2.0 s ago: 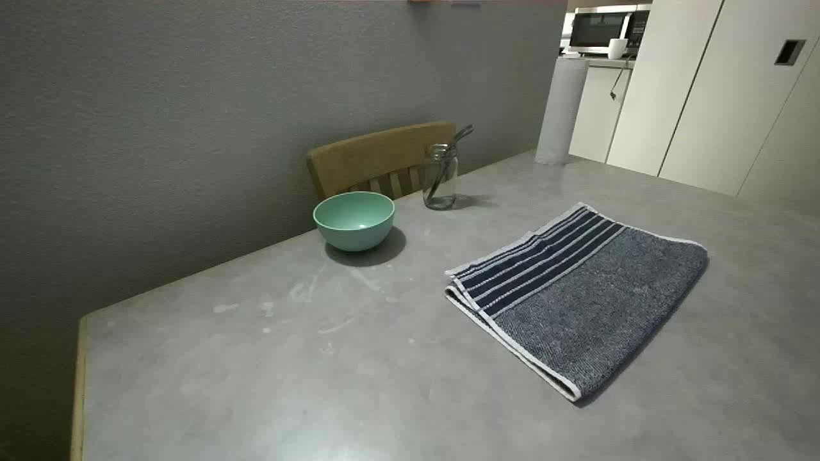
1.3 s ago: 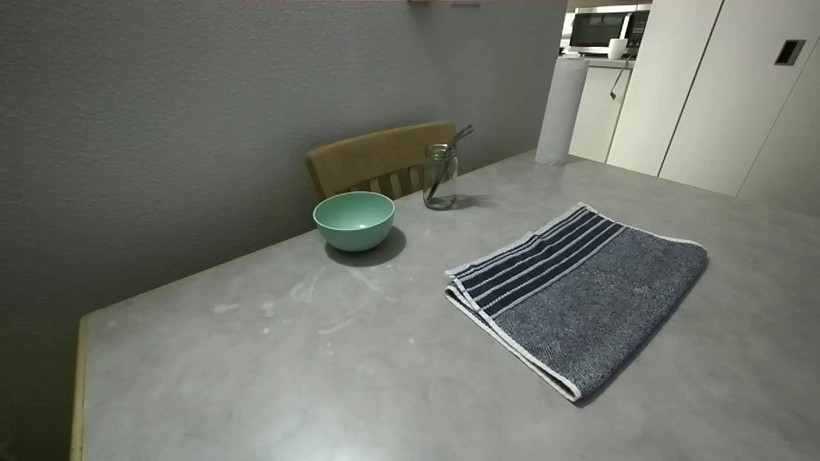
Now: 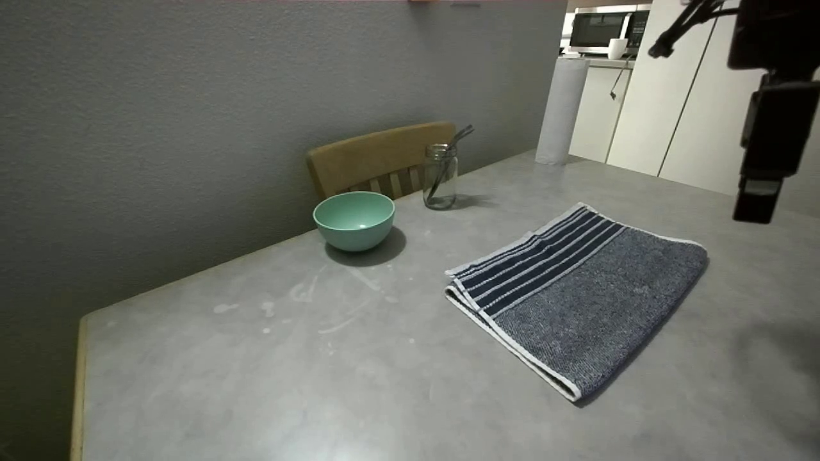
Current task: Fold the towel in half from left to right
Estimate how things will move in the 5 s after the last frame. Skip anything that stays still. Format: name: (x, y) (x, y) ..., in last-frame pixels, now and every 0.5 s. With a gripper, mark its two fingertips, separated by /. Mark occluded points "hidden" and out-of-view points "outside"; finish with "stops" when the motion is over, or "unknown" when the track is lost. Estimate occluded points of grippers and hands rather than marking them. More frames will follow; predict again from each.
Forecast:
gripper: (750, 186)/(752, 215) (663, 224)/(650, 257) (634, 236)/(607, 269) (574, 280)/(536, 321) (565, 282)/(526, 322) (553, 304)/(514, 344) (540, 297)/(499, 338) (533, 300)/(493, 340) (532, 297)/(493, 337) (529, 299)/(493, 335) (516, 312)/(500, 328)

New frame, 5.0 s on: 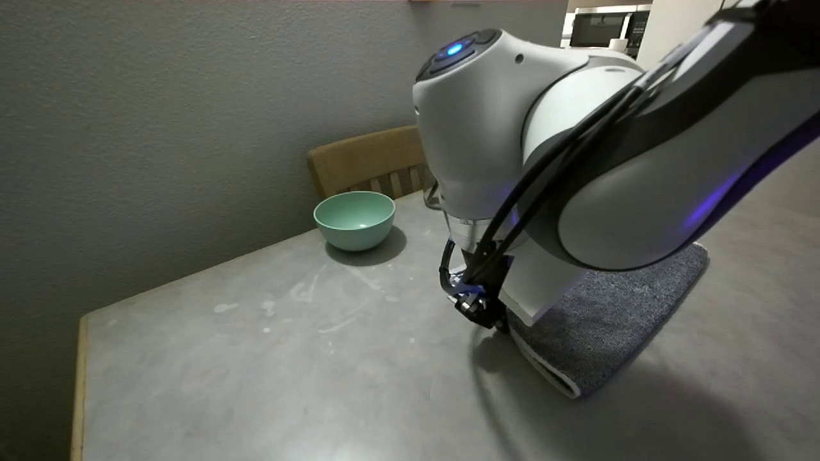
blue striped towel: (580, 292) (578, 294) (545, 318) (518, 327) (530, 316) (548, 300) (563, 283) (583, 274) (588, 282) (600, 285) (605, 285)
gripper: (516, 312)/(500, 328) (510, 322)/(507, 326) (470, 341)/(467, 345) (437, 341)/(435, 345) (460, 309)/(458, 312) (522, 270)/(522, 273) (563, 229)/(565, 231) (586, 214)/(588, 216) (595, 227)/(597, 228) (614, 236)/(617, 237) (620, 235)/(623, 237)

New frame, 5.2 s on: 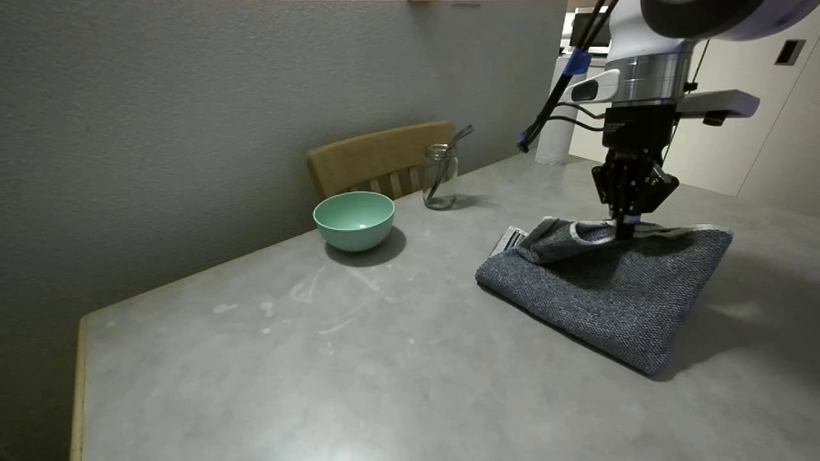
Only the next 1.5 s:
gripper: (619, 236)/(622, 237) (612, 222)/(629, 232) (598, 171)/(625, 198) (593, 208)/(597, 248)

